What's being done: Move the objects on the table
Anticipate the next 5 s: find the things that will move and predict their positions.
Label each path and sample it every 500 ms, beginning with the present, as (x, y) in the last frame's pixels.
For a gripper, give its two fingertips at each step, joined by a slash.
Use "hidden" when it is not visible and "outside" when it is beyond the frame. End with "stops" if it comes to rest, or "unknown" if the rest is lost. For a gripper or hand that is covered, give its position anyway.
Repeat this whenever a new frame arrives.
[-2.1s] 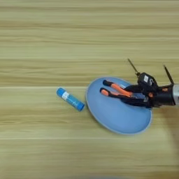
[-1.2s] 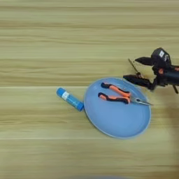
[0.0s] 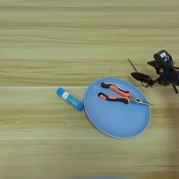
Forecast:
yellow-handled screwdriver: (139, 74) (139, 74) (139, 74) (139, 74) (137, 74) (137, 74) (135, 69) (129, 60) (123, 63) (117, 78) (113, 92)
black robot gripper: (147, 63)/(131, 74) (148, 69)/(131, 79) (146, 73)/(134, 80) (143, 75)/(136, 80) (141, 76)/(137, 78) (141, 75)/(137, 77) (139, 69)/(134, 72) (133, 60)/(129, 64) (127, 63)/(124, 68) (121, 78)/(119, 84) (118, 92)/(116, 98)

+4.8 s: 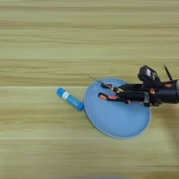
yellow-handled screwdriver: (113, 88) (113, 99) (114, 109) (114, 112) stops
black robot gripper: (118, 88)/(116, 94) (118, 98)/(116, 104) (118, 108)/(116, 114) (117, 110)/(116, 118) (117, 103)/(114, 116) (117, 91)/(112, 110) (128, 69)/(120, 88) (148, 58)/(134, 72) (165, 59)/(148, 69) (173, 67)/(154, 73) (177, 74)/(157, 78)

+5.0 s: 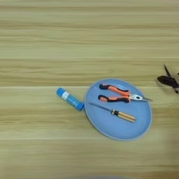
black pen: (171, 79) (171, 79) (171, 79) (171, 79) (169, 79) (168, 79) (167, 79) (165, 78) (161, 72) (154, 61) (144, 50)
black robot gripper: (177, 74)/(157, 78) (178, 77)/(157, 79) (178, 78)/(159, 79) (173, 79)/(162, 79) (170, 78)/(164, 80) (168, 77)/(165, 80) (168, 77)/(165, 80) (167, 77)/(164, 79) (162, 71)/(160, 73) (155, 60)/(153, 62) (146, 49)/(143, 51)

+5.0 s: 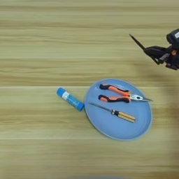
black pen: (144, 50) (137, 56) (128, 74) (123, 90) (121, 99) (121, 102) (118, 107) stops
black robot gripper: (146, 49)/(143, 51) (139, 54)/(137, 57) (130, 73)/(128, 76) (124, 89)/(123, 92) (123, 97)/(122, 100) (123, 102)/(122, 105) (123, 103)/(122, 108) (123, 94)/(119, 104) (121, 85)/(116, 101) (111, 76)/(103, 99) (99, 77)/(91, 99)

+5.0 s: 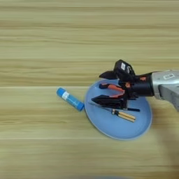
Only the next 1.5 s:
black robot gripper: (99, 77)/(91, 99) (91, 80)/(83, 104) (83, 84)/(75, 108) (76, 87)/(69, 112)

